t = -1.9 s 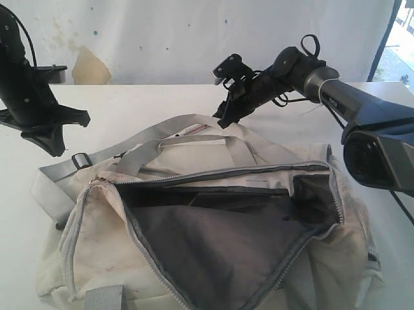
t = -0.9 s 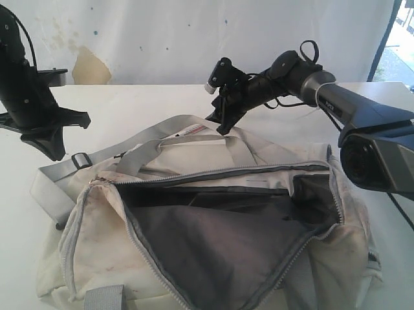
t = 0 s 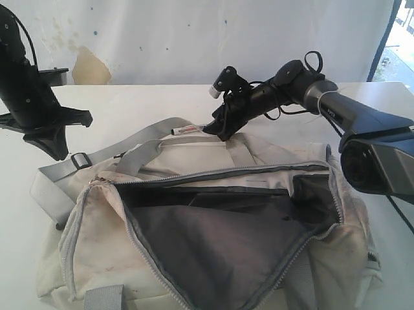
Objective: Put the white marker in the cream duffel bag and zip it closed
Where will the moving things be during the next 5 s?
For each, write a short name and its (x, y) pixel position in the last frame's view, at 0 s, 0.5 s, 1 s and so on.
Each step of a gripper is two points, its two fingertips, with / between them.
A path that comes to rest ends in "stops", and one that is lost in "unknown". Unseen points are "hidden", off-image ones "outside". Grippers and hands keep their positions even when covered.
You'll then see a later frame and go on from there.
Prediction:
white marker: (197, 129) (208, 130) (236, 124) (253, 103) (249, 88) (245, 126) (235, 204) (229, 202) stops
robot's left gripper: (66, 158)/(66, 158) (66, 158)/(66, 158) (66, 158)/(66, 158) (67, 155)/(68, 155) (68, 154)/(68, 154) (69, 153)/(69, 153) (69, 153)/(69, 153) (81, 170)/(83, 170) (72, 168)/(90, 174) (76, 185)/(76, 202) (97, 170)/(98, 187)
robot's right gripper: (206, 137)/(214, 122) (220, 137)/(222, 132) (246, 130)/(248, 125) (260, 111)/(264, 108) (252, 91)/(257, 89) (262, 128)/(265, 124) (257, 217)/(257, 210) (241, 199)/(255, 176) (240, 190)/(258, 170) stops

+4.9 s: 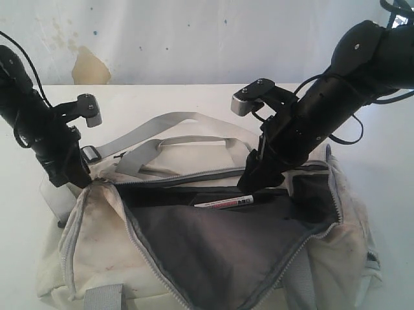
robot's left gripper: (89, 177)/(90, 189) (100, 183)/(98, 203) (106, 200)/(105, 205) (108, 163)/(108, 166) (94, 161)/(99, 183) (83, 173)/(88, 190) (97, 171)/(100, 185) (92, 176)/(93, 186) (118, 141)/(122, 148) (132, 145)/(142, 163) (70, 130)/(88, 127)
robot's right gripper: (241, 192)/(259, 172) (241, 193)/(259, 173) (241, 193)/(259, 173) (239, 171)/(261, 159) (239, 170)/(261, 159) (238, 170)/(261, 158) (238, 170)/(261, 158) (238, 171)/(261, 159) (238, 170)/(262, 160) (238, 170)/(262, 160) (204, 147)/(230, 149)

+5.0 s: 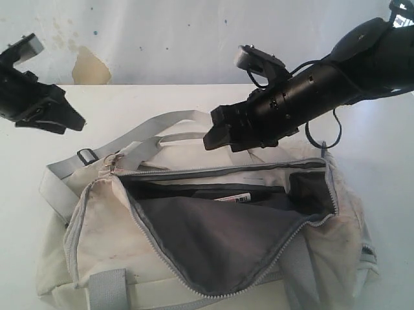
cream duffel bag: (204, 225) (204, 225) (204, 225) (204, 225) (205, 224) (206, 224) (206, 224) (206, 224) (194, 222) (173, 217) (161, 214)
robot's left gripper: (70, 130)/(88, 127) (59, 187)/(83, 178) (73, 198)/(96, 187) (90, 214)/(108, 200) (107, 197)/(109, 195) (108, 194)/(111, 192) (109, 194)/(111, 192) (100, 190)/(102, 188) (86, 179)/(87, 176) (68, 168)/(69, 165) (60, 161)/(61, 158)
robot's right gripper: (204, 147)/(230, 149) (158, 131)/(180, 138) (131, 128)/(153, 138) (123, 126)/(145, 137) (112, 130)/(136, 140) (111, 154)/(134, 162) (105, 155)/(125, 160) (145, 155)/(146, 155) (213, 142)/(214, 142) (280, 129)/(281, 129) (293, 114)/(294, 114)

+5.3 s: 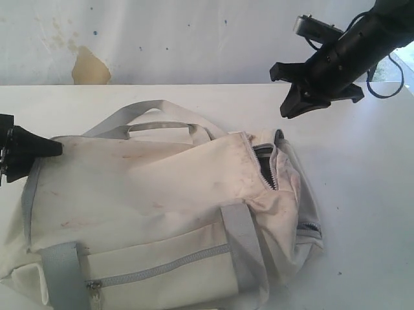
robot's left gripper: (57, 163)/(63, 147) (34, 123)/(51, 108) (90, 116)/(113, 111) (114, 130)/(139, 128) (114, 130)/(138, 128) (113, 131)/(137, 130) (113, 131)/(137, 131) (135, 117)/(157, 118) (171, 106)/(191, 100) (180, 113)/(197, 114) (194, 107)/(213, 118)
robot's right gripper: (282, 114)/(286, 115) (271, 110)/(292, 116) (253, 125)/(272, 133) (229, 129)/(247, 136) (235, 136)/(254, 139) (233, 157)/(252, 159) (241, 135)/(244, 136) (239, 101)/(243, 102) (236, 89)/(240, 90) (224, 89)/(227, 90) (222, 96)/(225, 98)

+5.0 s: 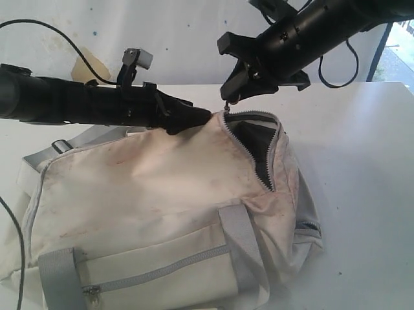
cream duffel bag: (161, 209) (162, 209) (159, 203) (149, 197) (145, 199) (145, 203) stops
robot's left gripper: (194, 107)/(213, 118) (215, 112)/(216, 112) (201, 98)/(202, 98) (174, 101)/(175, 99) (176, 101)/(178, 99) (155, 90)/(181, 80) (62, 149)/(62, 149) outside outside outside outside
robot's right gripper: (222, 96)/(225, 97) (223, 87)/(226, 88) (251, 97)/(255, 98) (275, 132)/(279, 132) (269, 131)/(290, 131) (280, 128)/(302, 129) (356, 160)/(356, 160) (378, 177)/(378, 177) outside outside outside

